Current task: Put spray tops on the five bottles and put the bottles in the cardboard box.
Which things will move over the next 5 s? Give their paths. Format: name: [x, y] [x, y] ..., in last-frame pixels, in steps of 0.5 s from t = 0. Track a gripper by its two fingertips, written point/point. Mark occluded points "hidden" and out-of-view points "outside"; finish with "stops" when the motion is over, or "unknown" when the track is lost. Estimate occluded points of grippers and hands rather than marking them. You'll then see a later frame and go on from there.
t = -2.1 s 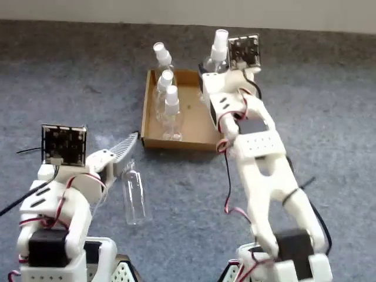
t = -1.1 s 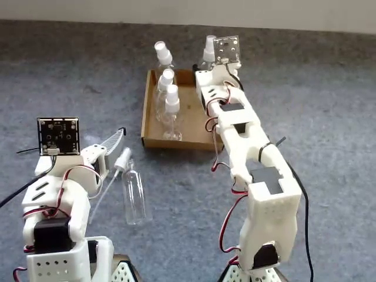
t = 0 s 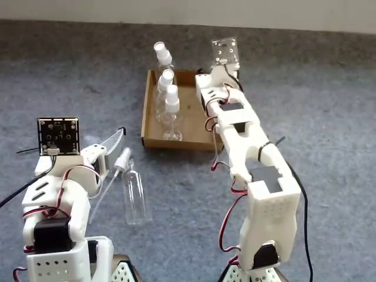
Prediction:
clear plastic bottle: [135, 193] [135, 193] [135, 193] [135, 193] [135, 193] [135, 193] [135, 193] hidden hidden [210, 164] [273, 155]
left gripper: [73, 127]/[124, 129] [73, 127]/[124, 129] [73, 127]/[124, 129] [71, 126]/[121, 127] [58, 123]/[105, 121] [29, 117]/[66, 111] [0, 112]/[28, 100] [0, 112]/[29, 100] [0, 113]/[29, 101] [28, 129]/[66, 123] [82, 150]/[121, 153]
right gripper: [200, 69]/[231, 67] [200, 62]/[231, 61] [201, 53]/[231, 54] [188, 58]/[219, 55] [170, 81]/[200, 74] [143, 131]/[172, 120] [116, 182]/[145, 166] [122, 188]/[145, 176] [128, 195]/[145, 186] [202, 167]/[221, 161] [262, 157]/[283, 156]

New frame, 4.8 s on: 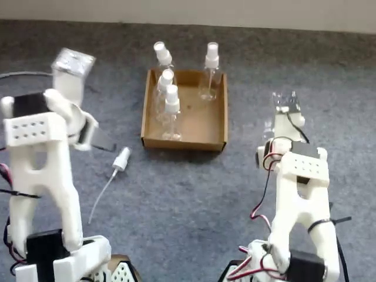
clear plastic bottle: [272, 153] [273, 158] [274, 159] [282, 162] hidden hidden hidden hidden hidden hidden hidden
white spray top with tube: [112, 178] [112, 178] [111, 178] [107, 174] [106, 174] [107, 176] [107, 176] [107, 176] [107, 176] [105, 166] [112, 133]
left gripper: [69, 148]/[115, 148] [101, 154]/[129, 160] [115, 159]/[130, 164] [109, 156]/[120, 159] [106, 154]/[118, 156] [107, 155]/[118, 157] [107, 156]/[119, 157] [107, 156]/[119, 157] [107, 156]/[119, 157] [104, 144]/[116, 146] [110, 107]/[126, 112]
right gripper: [262, 154]/[283, 153] [262, 163]/[284, 161] [262, 164]/[284, 163] [270, 166]/[293, 166] [273, 169]/[299, 169] [285, 148]/[313, 149] [286, 141]/[313, 144] [284, 141]/[310, 145] [284, 145]/[308, 149] [287, 135]/[309, 139] [271, 122]/[294, 121]

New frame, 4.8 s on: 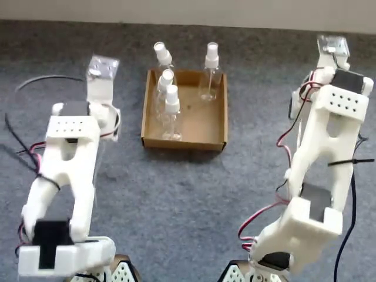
clear plastic bottle: hidden hidden [206, 153] [199, 157] [201, 159] [202, 158] [204, 155] [206, 155] [208, 154] stops
white spray top with tube: [102, 150] [126, 108] [150, 66] [209, 84] [224, 86] [226, 83] [227, 82] [233, 102] [220, 123] [213, 132] [211, 132]
left gripper: [99, 126]/[112, 128] [128, 79]/[148, 87] [157, 32]/[185, 46] [218, 54]/[241, 72] [232, 56]/[254, 73] [234, 51]/[256, 68] [235, 50]/[257, 67] [240, 75]/[261, 92] [220, 102]/[239, 115] [208, 105]/[229, 121] [199, 96]/[225, 116]
right gripper: [291, 116]/[314, 120] [241, 131]/[265, 124] [190, 145]/[215, 127] [180, 155]/[207, 136] [181, 154]/[213, 137] [181, 151]/[213, 136] [188, 151]/[214, 131] [189, 151]/[216, 131] [194, 148]/[219, 129] stops

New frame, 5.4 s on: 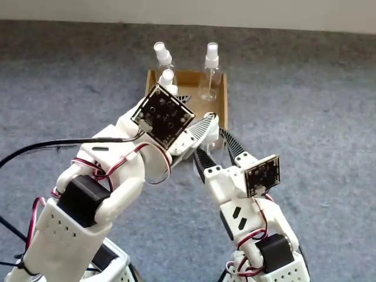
clear plastic bottle: [209, 153] [211, 122] [210, 116] [209, 110] [210, 115] [210, 119] [210, 120] [209, 121] [210, 122] stops
white spray top with tube: [210, 131] [213, 99] [214, 94] [215, 90] [215, 94] [215, 98] [217, 100] [216, 103] [216, 105] stops
left gripper: [191, 96]/[215, 115] [106, 77]/[137, 85] [97, 98]/[120, 102] [88, 118]/[103, 119] [86, 122]/[99, 123] [86, 122]/[99, 123] [86, 123]/[100, 123] [84, 125]/[99, 125] [78, 126]/[98, 125] [73, 128]/[96, 126] [76, 144]/[97, 144]
right gripper: [196, 147]/[220, 127] [200, 100]/[226, 94] [202, 92]/[226, 88] [205, 85]/[227, 81] [206, 86]/[227, 83] [206, 89]/[227, 85] [207, 88]/[231, 84] [210, 88]/[232, 85] [217, 91]/[233, 87] [223, 93]/[234, 90] [235, 120]/[241, 120]

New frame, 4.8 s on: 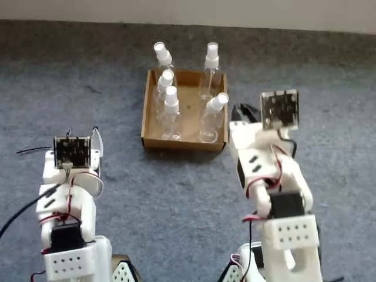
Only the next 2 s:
left gripper: [71, 129]/[96, 127] [82, 168]/[100, 168] [90, 199]/[102, 200] [87, 201]/[98, 203] [84, 204]/[93, 206]
right gripper: [236, 105]/[243, 104] [233, 144]/[239, 143] [231, 178]/[237, 176] [231, 187]/[237, 186] [231, 197]/[237, 195]

